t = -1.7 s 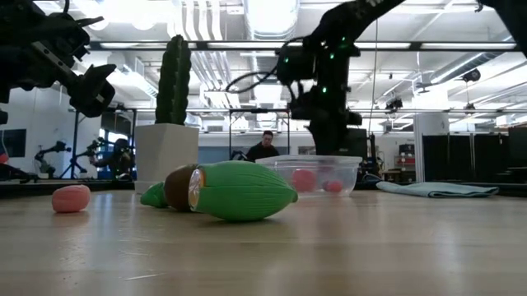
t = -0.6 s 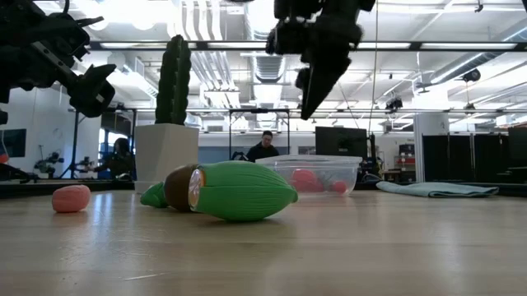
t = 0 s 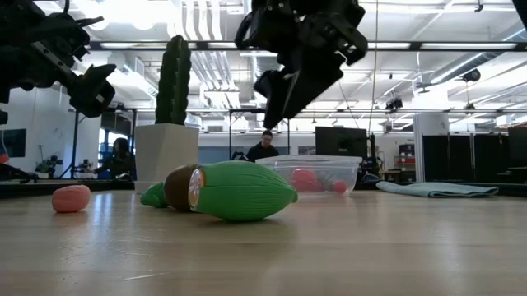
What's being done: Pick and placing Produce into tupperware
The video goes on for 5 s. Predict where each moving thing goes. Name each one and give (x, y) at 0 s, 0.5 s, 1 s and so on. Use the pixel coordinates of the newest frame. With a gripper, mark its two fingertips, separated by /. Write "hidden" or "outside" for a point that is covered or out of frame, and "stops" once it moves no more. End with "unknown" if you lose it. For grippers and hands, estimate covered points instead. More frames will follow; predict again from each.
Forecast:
robot's right gripper: (286, 116)/(268, 126) (261, 159)/(243, 159) (256, 170)/(236, 166) (240, 176)/(223, 170) (243, 191)/(225, 183) (245, 196)/(230, 189) (244, 195)/(231, 190) (237, 202)/(229, 199) (244, 198)/(238, 197) (249, 118)/(248, 121) (302, 154)/(308, 154)

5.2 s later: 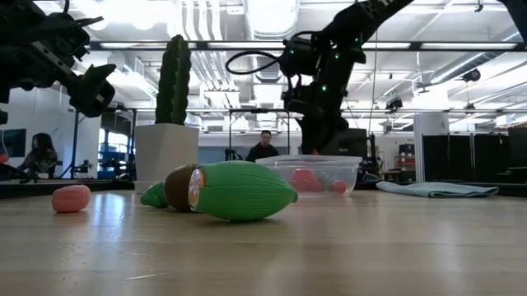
small red toy fruit: (314, 154) (314, 164) (324, 185) stops
robot's right gripper: (304, 159)/(310, 160) (297, 157)/(306, 158) (277, 137)/(287, 142) (270, 127)/(282, 136) (285, 108)/(274, 120) (299, 107)/(283, 125) (300, 102)/(268, 119) (253, 84)/(235, 103) (256, 150)/(237, 158) (272, 167)/(238, 166) (244, 156)/(224, 162)

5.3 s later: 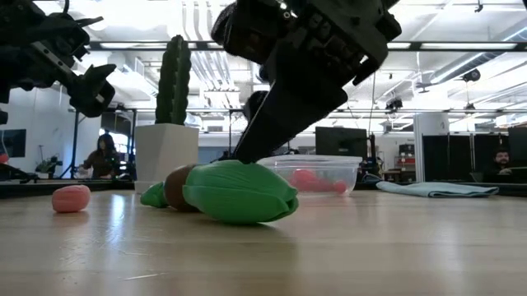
robot's left gripper: (108, 77)/(70, 40) (108, 77)/(69, 40) (108, 77)/(69, 40) (109, 78)/(72, 42) (115, 44)/(84, 1) outside outside outside (91, 69)/(76, 34) outside (90, 44)/(53, 20)
robot's right gripper: (241, 157)/(231, 169) (230, 157)/(239, 177) (202, 113)/(213, 142) (210, 97)/(226, 112) (218, 22)/(240, 42) (230, 33)/(251, 49) (225, 4)/(240, 27) outside outside outside outside

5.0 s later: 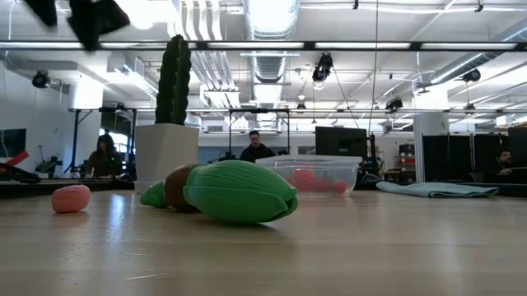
pink toy fruit: (71, 198) (71, 198) (71, 198) (67, 198) (65, 199) (68, 198) (109, 146) (220, 79) (282, 108) (295, 130) (302, 170)
robot's left gripper: (90, 44)/(53, 20) (98, 113)/(59, 106) (95, 175)/(54, 178) (99, 200)/(60, 207) (83, 206)/(52, 212) (80, 204)/(64, 207) (116, 153)/(105, 151) (219, 80)/(219, 74) (283, 107)/(286, 103) (295, 132)/(300, 131) (288, 139)/(297, 138)

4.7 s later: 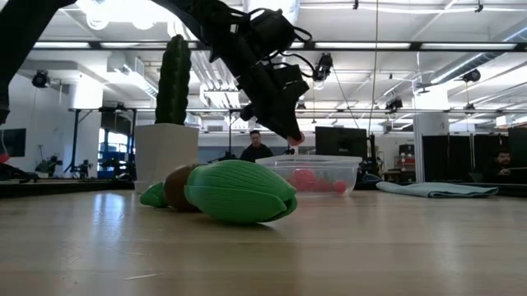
pink toy fruit: (296, 138) (305, 184) (310, 187) stops
small pink toy produce: hidden hidden hidden hidden hidden hidden hidden (250, 130) hidden hidden (297, 187)
robot's left gripper: (293, 134)/(299, 134) (286, 139)/(297, 138) (240, 116)/(240, 114) (192, 139)/(183, 138) (194, 172)/(184, 172) (202, 190)/(194, 191) (203, 197)/(197, 199) (252, 138)/(253, 137) (290, 119)/(297, 118) (275, 130)/(279, 130) (203, 126)/(196, 122)

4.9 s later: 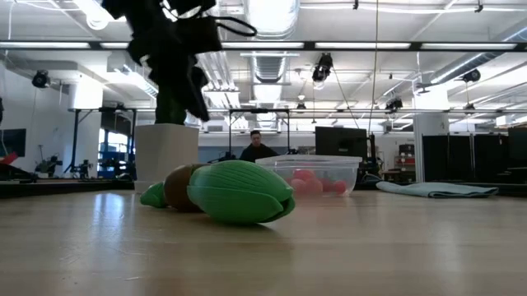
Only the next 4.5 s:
green toy pea pod: (163, 195) (163, 195) (165, 195) (171, 196) (226, 166) (280, 137) (310, 148) (319, 178) stops
brown toy kiwi: (187, 188) (187, 188) (190, 188) (198, 188) stops
robot's left gripper: (213, 116)/(208, 113) (191, 152)/(178, 150) (191, 188)/(184, 191) (202, 198)/(197, 202) (216, 173)/(214, 175) (273, 114)/(278, 113) (314, 139)/(321, 140) (276, 111)/(274, 105) (219, 107)/(200, 102) (222, 133)/(211, 126)

